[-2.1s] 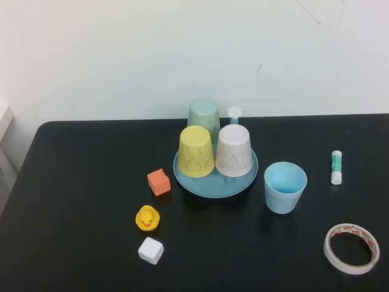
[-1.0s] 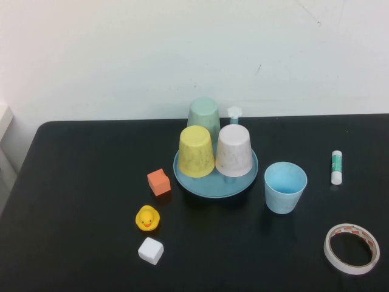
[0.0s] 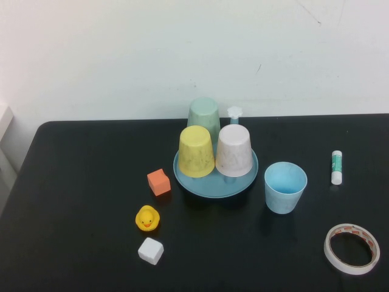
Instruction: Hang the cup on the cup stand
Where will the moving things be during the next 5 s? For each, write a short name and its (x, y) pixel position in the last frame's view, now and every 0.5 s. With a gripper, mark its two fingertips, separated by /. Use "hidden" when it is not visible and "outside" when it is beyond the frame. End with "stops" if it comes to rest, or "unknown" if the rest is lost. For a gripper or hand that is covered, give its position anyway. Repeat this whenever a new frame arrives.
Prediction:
light blue cup: (284, 187) (284, 187) (284, 187) (284, 187) (286, 189) (290, 154) (267, 84) (82, 151) (26, 192) (5, 219) (3, 197)
robot's right gripper: outside outside outside (296, 165)/(307, 158) (289, 183)/(300, 176) (318, 171)/(319, 170) (285, 56)/(286, 56) (91, 128)/(92, 126) (19, 147)/(20, 146) (1, 175)/(4, 169) (31, 219)/(44, 177)

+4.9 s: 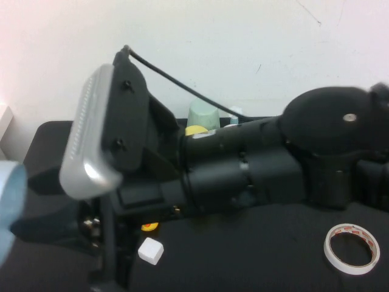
light blue cup: (1, 213) (12, 133) (115, 48) (214, 58) (244, 71) (232, 72) (220, 73) (215, 74) (223, 81) (221, 86) (211, 71)
robot's left gripper: outside outside outside/(150, 13) (233, 32)/(249, 56) (262, 45)/(275, 72) (266, 60)/(276, 89) (216, 47)/(227, 71) (232, 48)/(242, 75) (237, 51)/(247, 76) (238, 59)/(249, 85) (223, 34)/(230, 61)
robot's right gripper: (14, 213)/(29, 174) (181, 234)/(182, 212) (334, 258)/(334, 257) outside outside outside outside outside outside stops

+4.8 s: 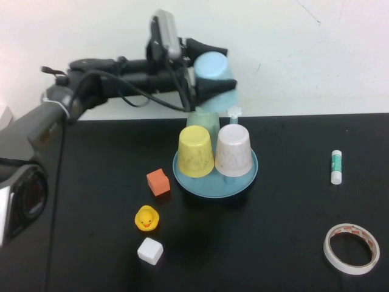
light blue cup: (216, 83) (203, 54) (178, 41) (180, 41) (190, 58) (204, 66) (217, 73) (222, 77) (221, 75) (215, 92) (215, 92)
robot's left gripper: (231, 56)/(238, 81) (215, 25)/(227, 49) (177, 16)/(198, 22) (184, 19)/(206, 24) (201, 35)/(216, 42) (225, 42)/(234, 56) (233, 47)/(240, 63) (237, 54)/(245, 72) (234, 51)/(244, 68) (233, 70)/(241, 89) (233, 70)/(241, 89)
robot's right gripper: outside outside outside outside outside outside (372, 179)/(372, 179) (305, 148)/(305, 148) (273, 131)/(273, 131) (255, 137)/(255, 137) (246, 153)/(246, 153)

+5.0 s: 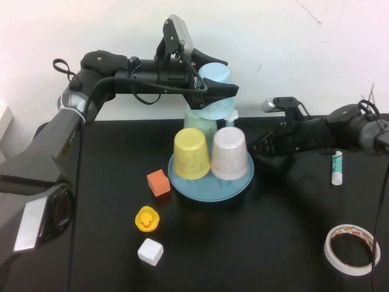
light blue cup: (215, 92) (214, 89) (214, 87) (209, 107) (206, 115) (206, 118) (206, 116) (207, 114) (207, 119) (204, 142) (204, 141)
blue cup stand with round tray: (211, 164) (198, 172) (185, 179) stops
yellow cup: (191, 154) (176, 162) (160, 169) stops
pale pink cup: (230, 154) (215, 162) (199, 170) stops
green cup: (201, 123) (187, 130) (174, 136) (174, 136) (171, 135) (171, 135) stops
orange cube: (159, 182) (146, 187) (133, 192) stops
robot's left gripper: (233, 70)/(241, 89) (233, 74)/(241, 94) (235, 66)/(240, 90) (231, 91)/(236, 112) (227, 100)/(232, 119) (227, 100)/(233, 118) (228, 100)/(234, 118) (228, 97)/(235, 115) (229, 95)/(236, 113) (232, 87)/(237, 100) outside
robot's right gripper: (246, 153)/(246, 153) (225, 170)/(225, 170) (247, 144)/(247, 144) (250, 145)/(250, 145) (251, 146)/(251, 146) (252, 147)/(252, 147) (262, 133)/(262, 133) (264, 123)/(264, 123) (264, 126)/(264, 126) (275, 116)/(275, 116) (317, 45)/(317, 45)

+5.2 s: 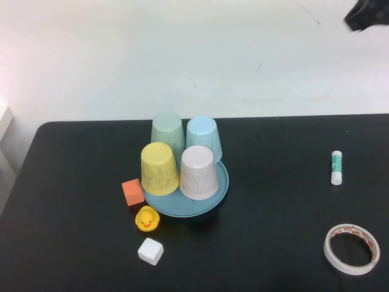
robot's right gripper: (353, 18)/(353, 18) outside (361, 148)/(361, 148) outside outside outside outside outside outside outside outside

